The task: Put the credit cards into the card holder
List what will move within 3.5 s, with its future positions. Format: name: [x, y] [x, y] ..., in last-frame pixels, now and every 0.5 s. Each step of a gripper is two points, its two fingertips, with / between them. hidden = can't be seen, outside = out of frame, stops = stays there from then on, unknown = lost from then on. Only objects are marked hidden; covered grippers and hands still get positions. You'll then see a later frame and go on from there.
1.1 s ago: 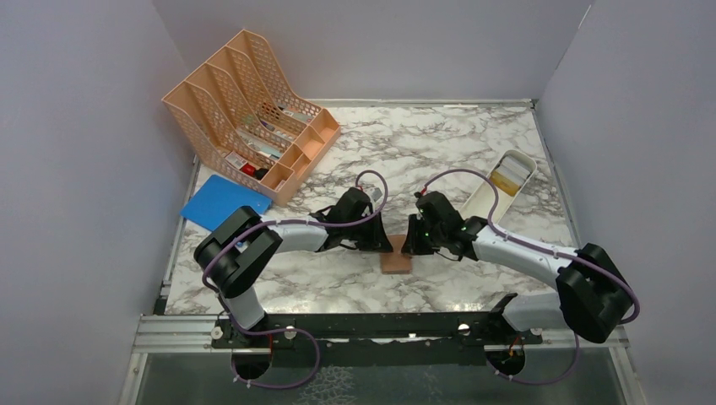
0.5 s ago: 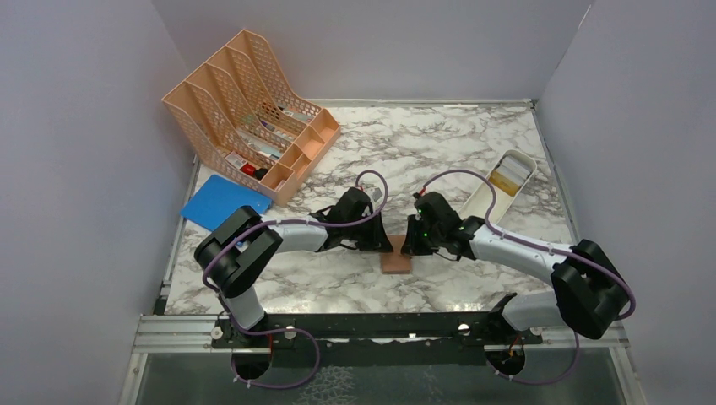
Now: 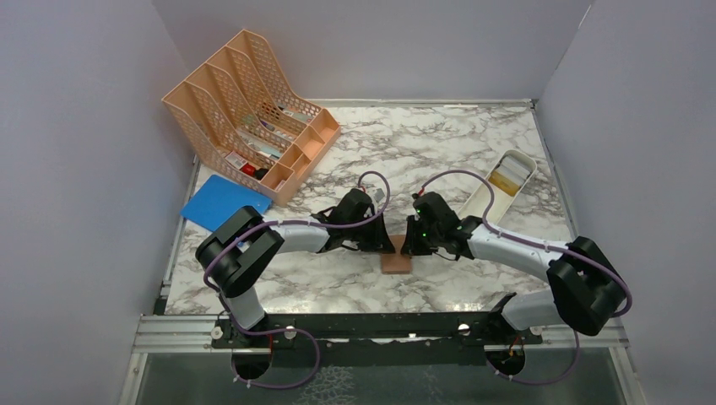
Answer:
robot's left gripper: [393, 250]/[394, 250] [393, 250]/[395, 250] [393, 250]/[394, 250] [387, 253]/[387, 253] [380, 254]/[381, 254] [372, 231]/[381, 231] [340, 195]/[369, 198] [320, 207]/[348, 210]
robot's right gripper: [402, 251]/[404, 251] [400, 250]/[401, 250] [400, 250]/[401, 250] [398, 249]/[400, 249] [399, 250]/[401, 250] [396, 225]/[409, 224] [409, 214]/[434, 211] [415, 215]/[441, 215]

